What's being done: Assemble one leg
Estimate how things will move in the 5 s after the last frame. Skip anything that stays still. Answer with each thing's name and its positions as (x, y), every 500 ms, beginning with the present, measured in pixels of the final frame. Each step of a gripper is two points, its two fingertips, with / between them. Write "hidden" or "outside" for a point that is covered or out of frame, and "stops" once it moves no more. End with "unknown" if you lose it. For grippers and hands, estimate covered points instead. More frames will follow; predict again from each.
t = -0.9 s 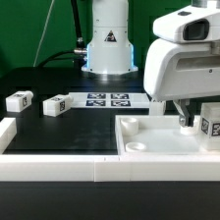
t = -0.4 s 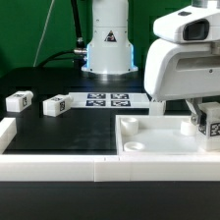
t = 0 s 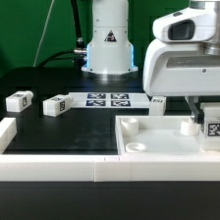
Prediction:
gripper: (203, 122)/outside (205, 121)/outside (213, 119)/outside (211, 117)/outside (198, 118)/outside (195, 120)/outside (194, 124)/outside (202, 124)/outside (203, 124)/outside (202, 122)/outside (206, 120)/(217, 126)

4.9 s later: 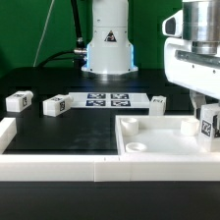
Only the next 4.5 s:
white table leg with tags: (211, 128) (212, 128) (212, 128) (213, 128) (213, 128) (212, 128) (208, 128) (201, 127) (195, 127) (189, 126)
white square tabletop: (167, 139) (167, 139) (167, 139) (167, 139) (167, 139) (167, 139) (165, 138) (161, 137) (157, 136) (152, 135)
gripper: (205, 120)/(218, 126) (206, 120)/(215, 126) (194, 117)/outside (190, 121)/outside (188, 124)/outside (200, 124)/outside (201, 124)/outside (185, 121)/(204, 126) (173, 118)/(188, 125) (165, 115)/(196, 129)

